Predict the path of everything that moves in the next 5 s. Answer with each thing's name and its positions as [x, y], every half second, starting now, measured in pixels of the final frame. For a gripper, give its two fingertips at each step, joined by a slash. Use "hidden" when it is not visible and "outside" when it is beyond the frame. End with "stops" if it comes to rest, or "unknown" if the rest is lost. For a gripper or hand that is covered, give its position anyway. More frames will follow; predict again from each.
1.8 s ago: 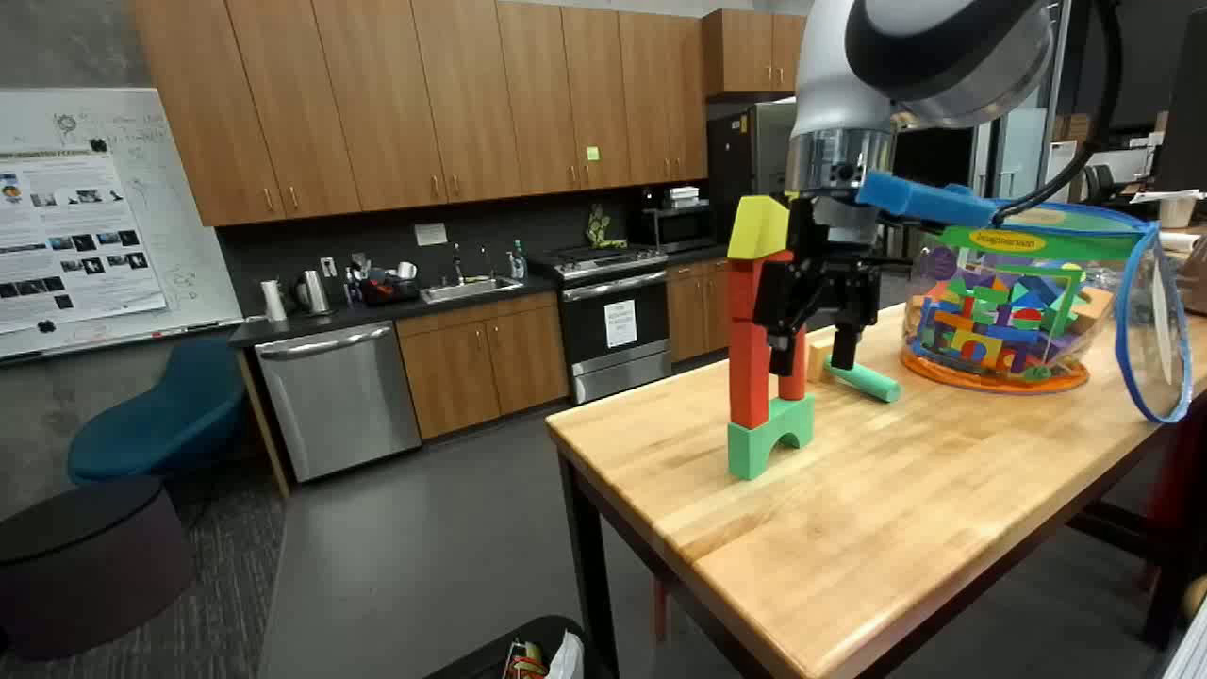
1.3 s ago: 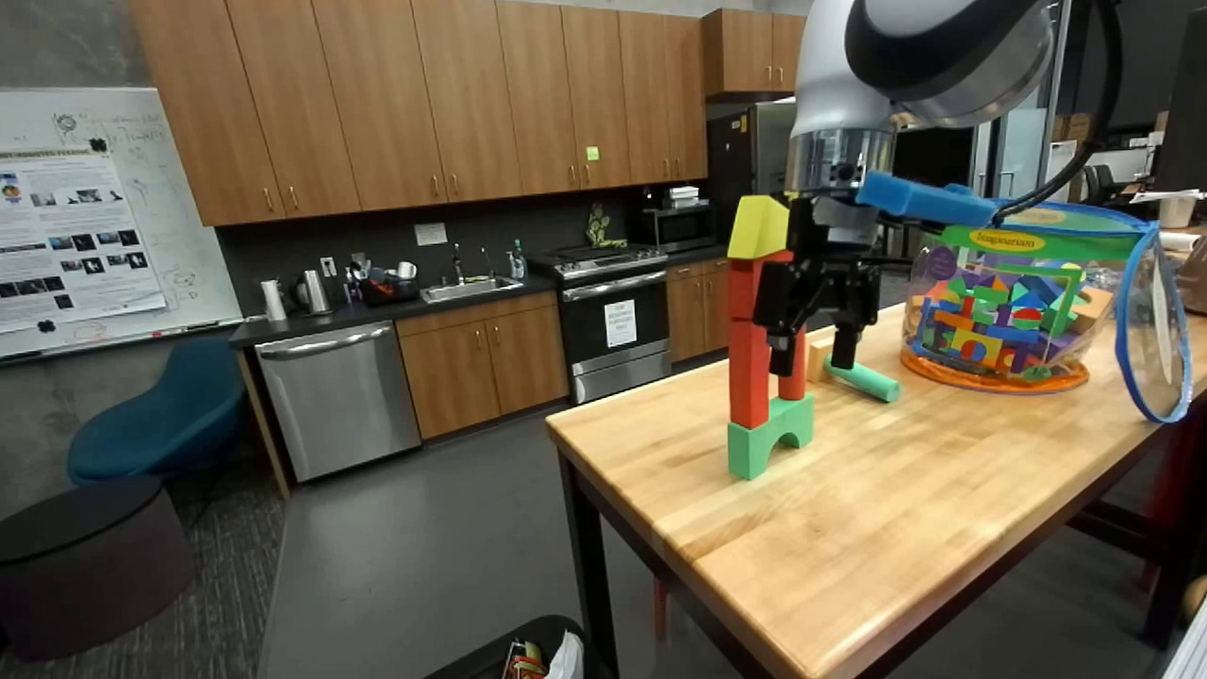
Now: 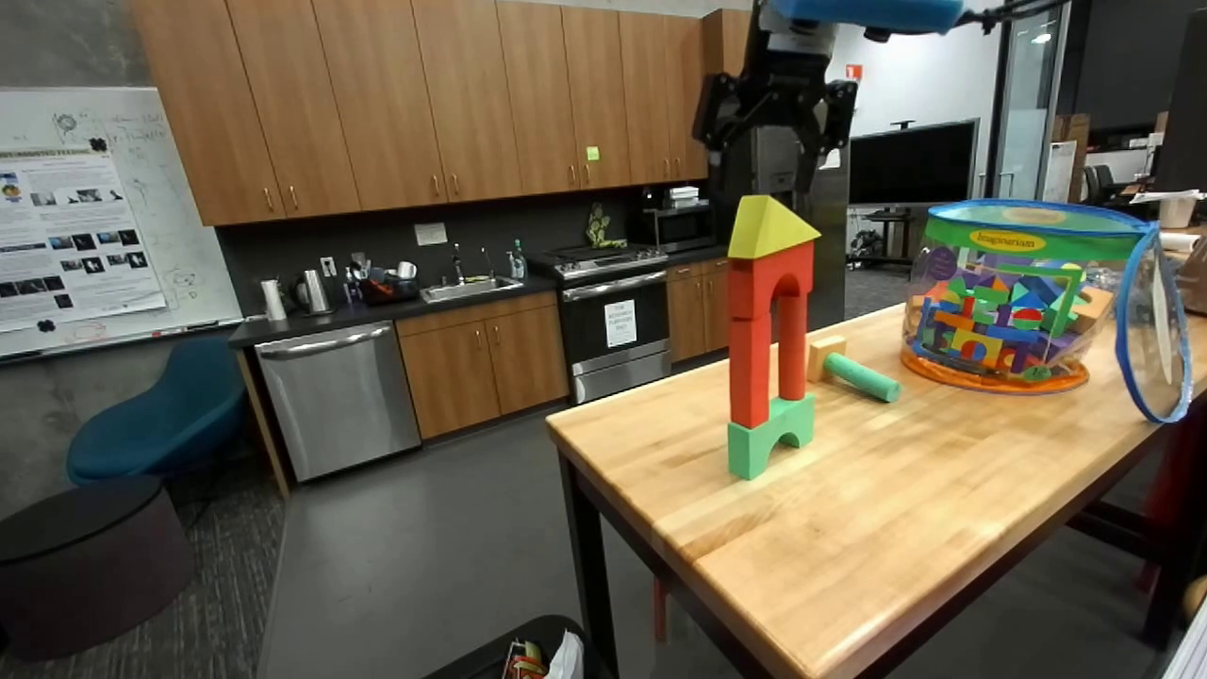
yellow triangular block: [771, 228] [771, 228] [771, 228] [771, 228] [771, 228] [770, 223] [768, 215] [811, 174] [866, 142] [942, 127] [1012, 121]
gripper: [796, 196]/[720, 194] [779, 190]/[702, 188] [836, 166]/[754, 174] [813, 178]/[734, 178] [798, 202]/[726, 199] [780, 221]/[742, 219] [776, 206]/[746, 204] [811, 158]/[781, 157] [881, 133]/[852, 133] [955, 120]/[924, 120] [1033, 115]/[1001, 114]

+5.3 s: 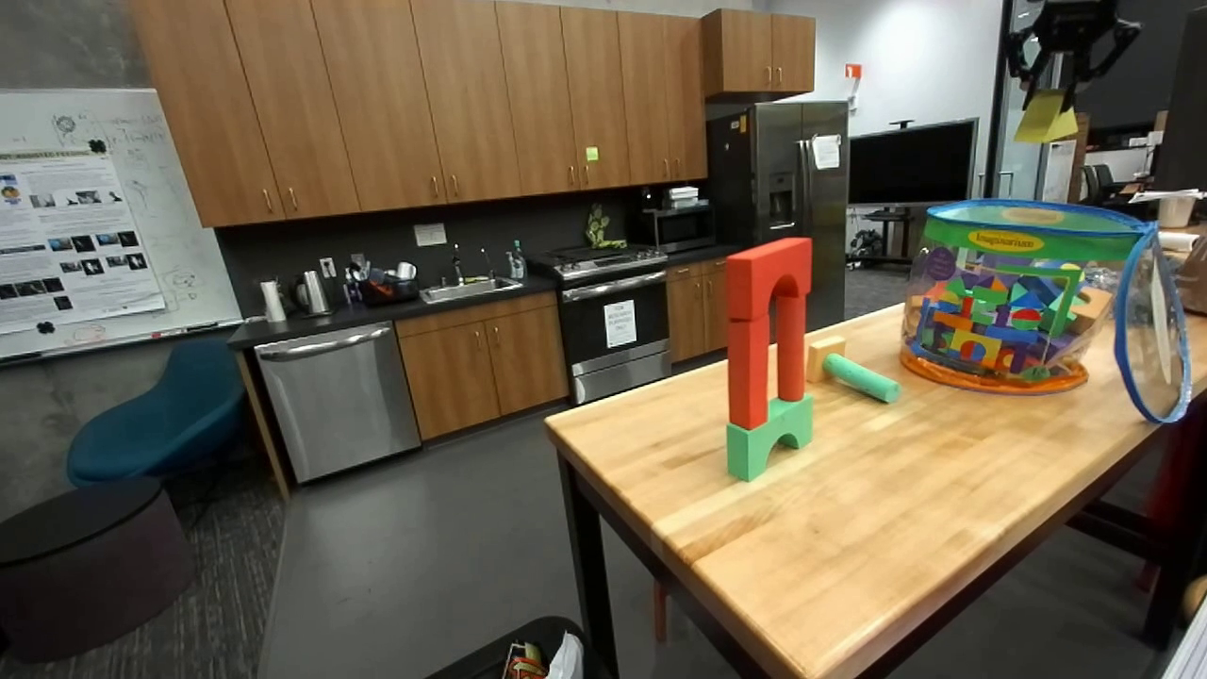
yellow triangular block: [1045, 119] [1048, 280] [1049, 290] stops
red arch block: [769, 277] [769, 277] [769, 277] [769, 277] [769, 277] [769, 277] [769, 277] [769, 277] [775, 267] [786, 248] [797, 228]
gripper: [1061, 113]/[1029, 112] [1075, 115]/[1024, 112] [1037, 107]/[966, 104] [971, 115]/[901, 110] [934, 139]/[859, 128] [891, 184]/[816, 167] [839, 238]/[767, 220] [803, 260]/[735, 244] [771, 272]/[728, 261] [758, 261]/[730, 254] [789, 228]/[761, 221]

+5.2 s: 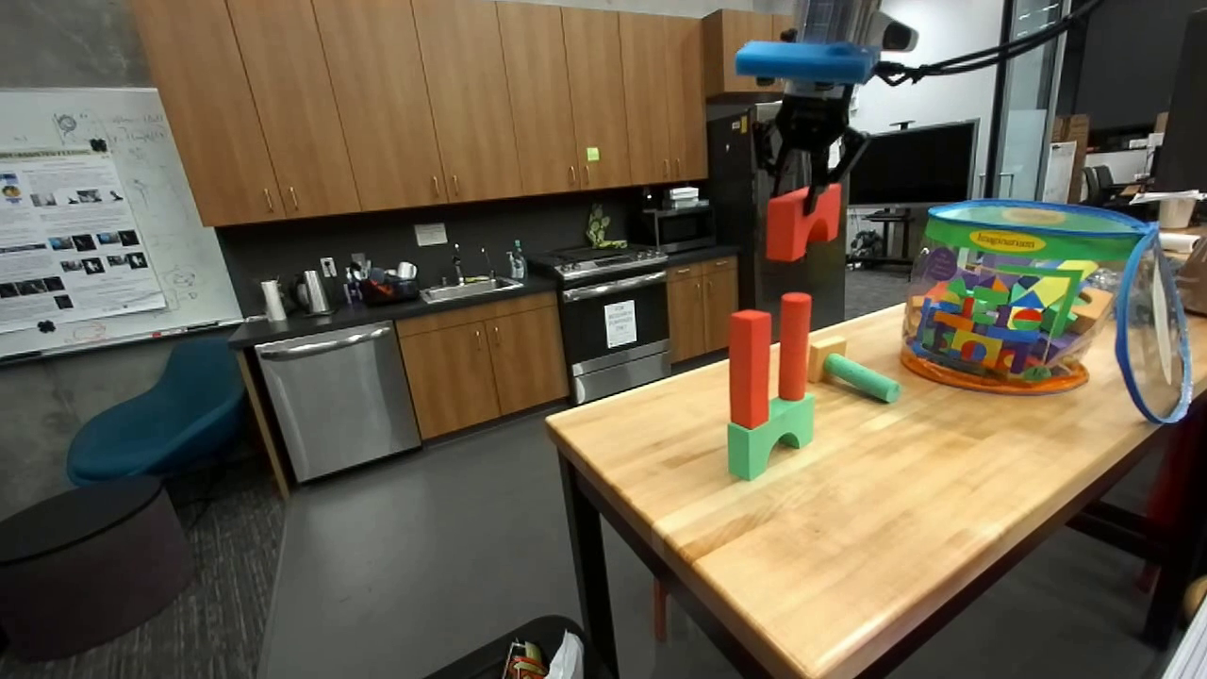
red arch block: [802, 221] [835, 202] [871, 186] [912, 171] [951, 164] [974, 158] [992, 157] [998, 191] [1011, 243] [1024, 279] [1024, 279]
gripper: [806, 216]/[777, 210] [840, 196]/[811, 190] [875, 182]/[847, 177] [915, 165]/[888, 159] [954, 158]/[927, 153] [975, 151]/[949, 146] [991, 149]/[966, 145] [996, 150]/[968, 145] [992, 141]/[940, 133] [982, 136]/[922, 128] [959, 165]/[892, 158]

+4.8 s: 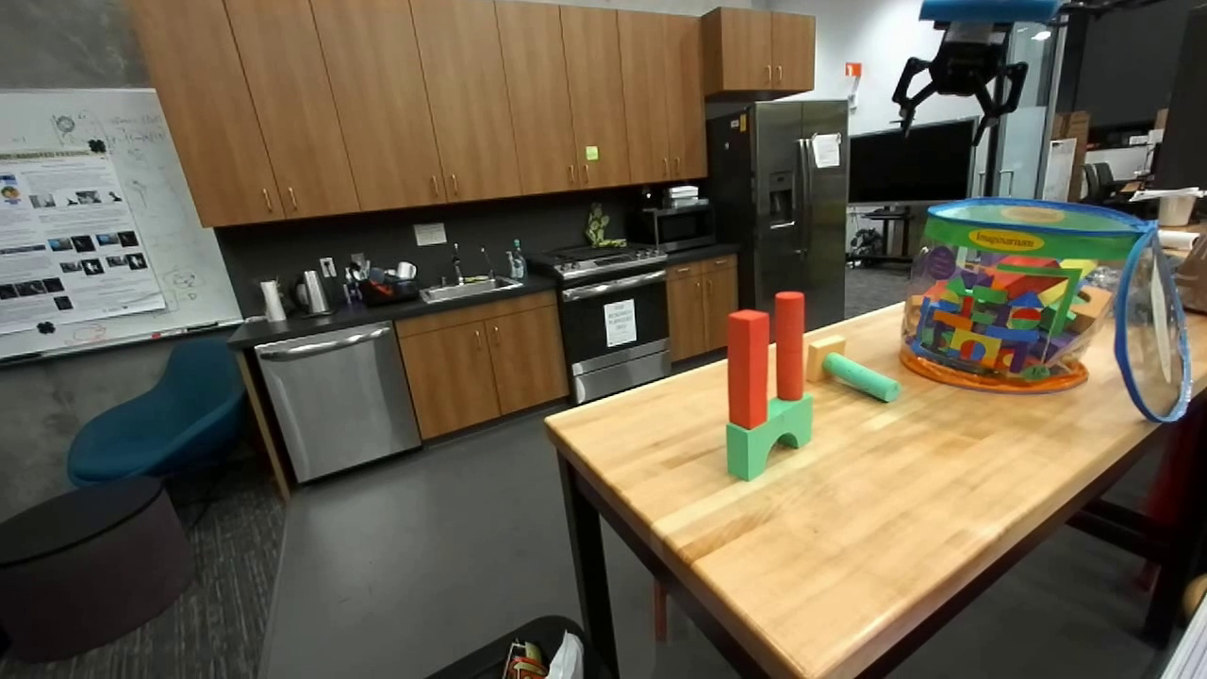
red cylinder block: [792, 347] [792, 347] [792, 347] [792, 347] [790, 348] [789, 346] [792, 327] [805, 291] [843, 244] [881, 197] [912, 160]
gripper: [970, 150]/[905, 142] [947, 198]/[876, 192] [905, 251]/[835, 249] [848, 288]/[784, 289] [816, 301]/[756, 303] [795, 320]/[766, 321] [800, 301]/[778, 302] [813, 266]/[790, 265] [852, 217]/[828, 215] [904, 158]/[881, 157] [927, 133]/[904, 132]

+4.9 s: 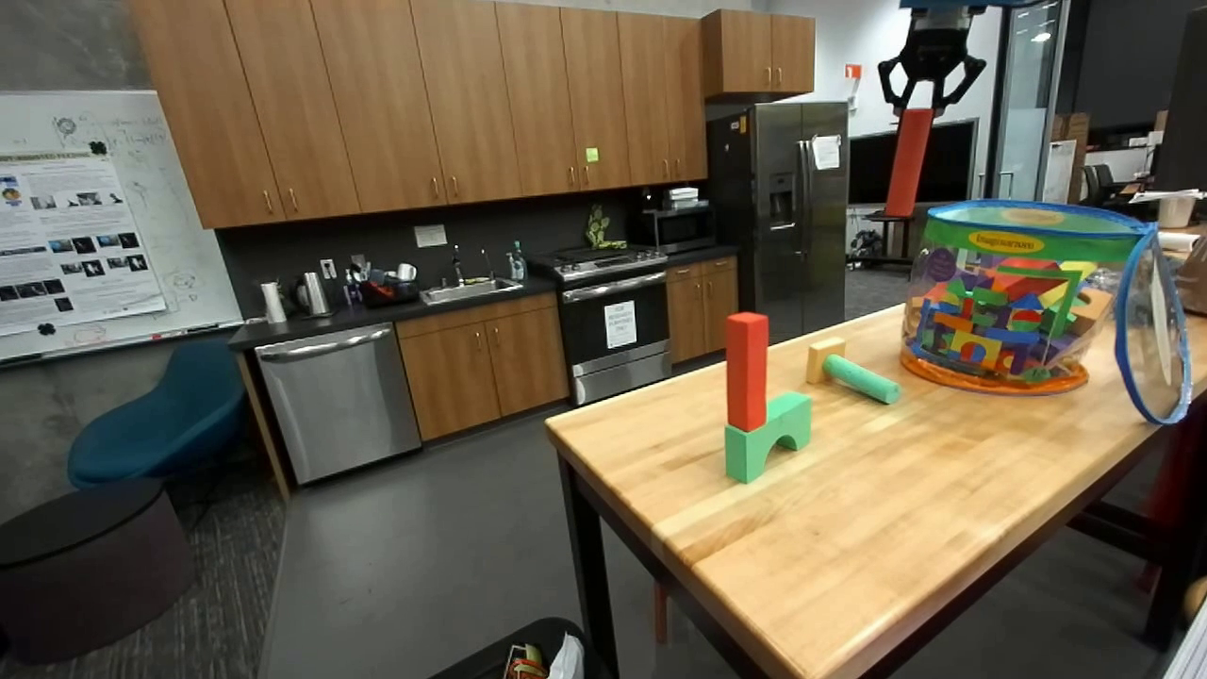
red cylinder block: [909, 162] [920, 153] [930, 162] [941, 175] [951, 198] [962, 236] [971, 270] stops
gripper: [924, 137]/[901, 136] [935, 126]/[913, 126] [951, 128]/[929, 129] [964, 134]/[942, 137] [979, 132]/[936, 141] [970, 126]/[910, 136] [950, 130]/[891, 133] [882, 158]/[829, 158] [824, 214]/[772, 217] [823, 288]/[766, 286] [815, 331]/[759, 322]

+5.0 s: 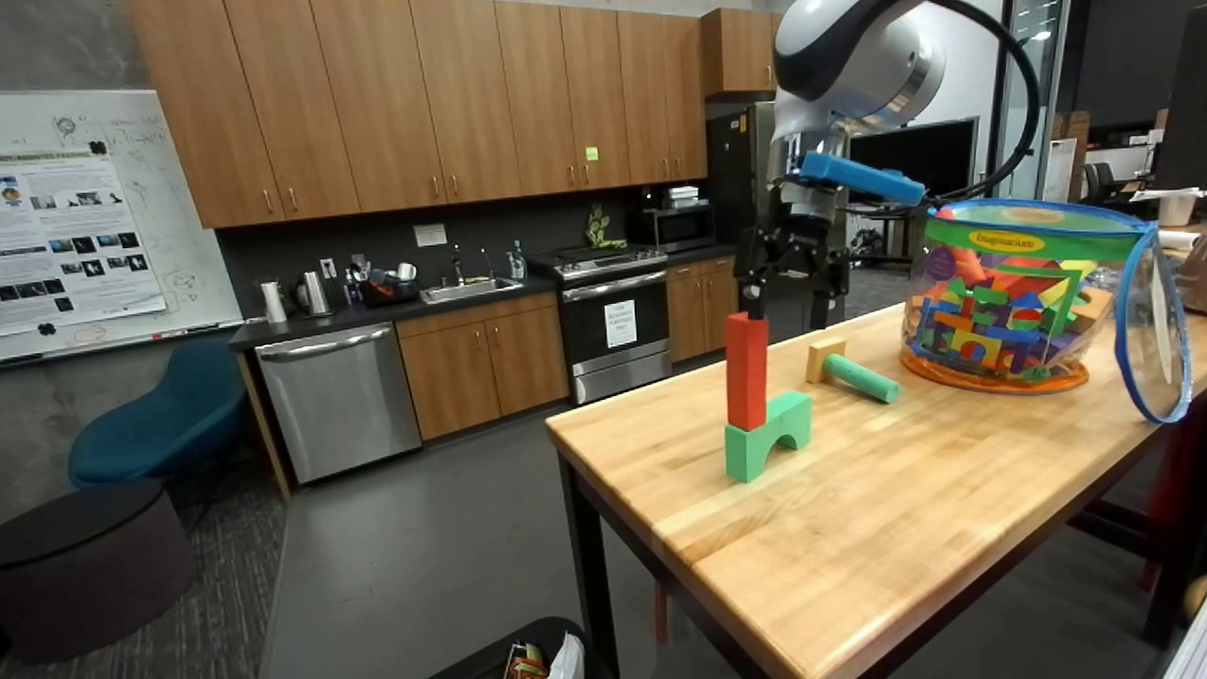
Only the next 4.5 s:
red rectangular block: [747, 372] [747, 372] [747, 372] [747, 372] [748, 360] [760, 322] [804, 252] [872, 199] [931, 168] [968, 148]
gripper: [815, 331]/[759, 322] [797, 337]/[744, 331] [788, 343]/[742, 352] [776, 341]/[733, 354] [761, 349]/[740, 357] [766, 303]/[747, 310] [810, 231]/[790, 236] [885, 182]/[863, 188] [954, 141]/[929, 147] [988, 123]/[961, 129]

